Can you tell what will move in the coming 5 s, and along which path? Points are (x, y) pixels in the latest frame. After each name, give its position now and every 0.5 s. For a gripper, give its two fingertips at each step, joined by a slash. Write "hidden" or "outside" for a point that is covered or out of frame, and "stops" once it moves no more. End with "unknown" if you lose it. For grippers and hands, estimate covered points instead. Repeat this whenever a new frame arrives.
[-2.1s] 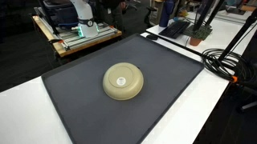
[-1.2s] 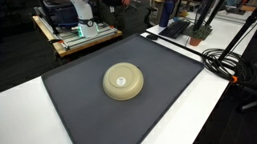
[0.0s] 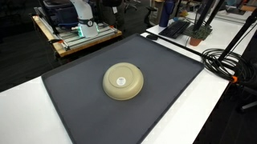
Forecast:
gripper: (102, 2)/(115, 0) (108, 11)/(122, 11) (113, 25)/(126, 29) (120, 34)/(131, 39) (123, 37)/(133, 42) (125, 43)/(132, 51) (130, 53)/(137, 60) (133, 58)/(139, 65) (132, 59)/(137, 69) (130, 60)/(135, 71) (127, 65)/(132, 73)

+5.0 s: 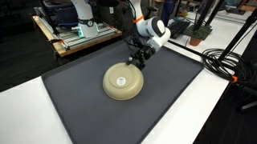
beige bowl: (123, 81) (128, 77) (129, 73) (132, 61) (136, 43) (135, 45) (130, 55) (128, 59) stops
gripper: (127, 65)/(132, 73) (134, 59)/(136, 63) (131, 56)/(131, 57) (138, 44)/(137, 45) (147, 23)/(146, 24) (142, 27)/(142, 28) (133, 38)/(133, 39) (131, 40)/(131, 41) stops

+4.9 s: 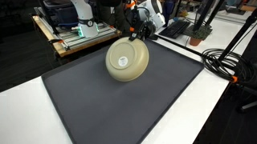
beige bowl: (127, 59) (126, 62) (131, 70) (130, 74) (129, 75) (129, 76) (127, 77) (128, 78) stops
gripper: (131, 40)/(131, 41) (131, 43)/(131, 44) (138, 54)/(138, 55) (137, 58)/(136, 59) (136, 60)/(136, 61) (136, 60)/(136, 61) (134, 62)/(134, 63) (134, 62)/(134, 63) (137, 60)/(135, 66) (141, 56)/(137, 69) (139, 57)/(136, 69)

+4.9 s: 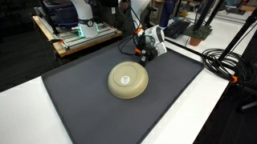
gripper: (141, 56)/(137, 69) (135, 60)/(133, 69) (137, 57)/(133, 71) (138, 61)/(135, 73) (141, 63)/(138, 74) (142, 59)/(139, 71) (141, 57)/(137, 69) (139, 64)/(135, 74) (142, 65)/(137, 74) (146, 62)/(140, 71) (151, 58)/(145, 65)

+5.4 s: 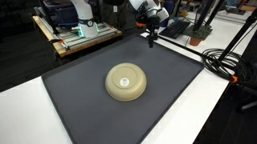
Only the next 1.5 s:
gripper: (156, 38)/(152, 47) (154, 40)/(150, 49) (148, 13)/(151, 24) outside

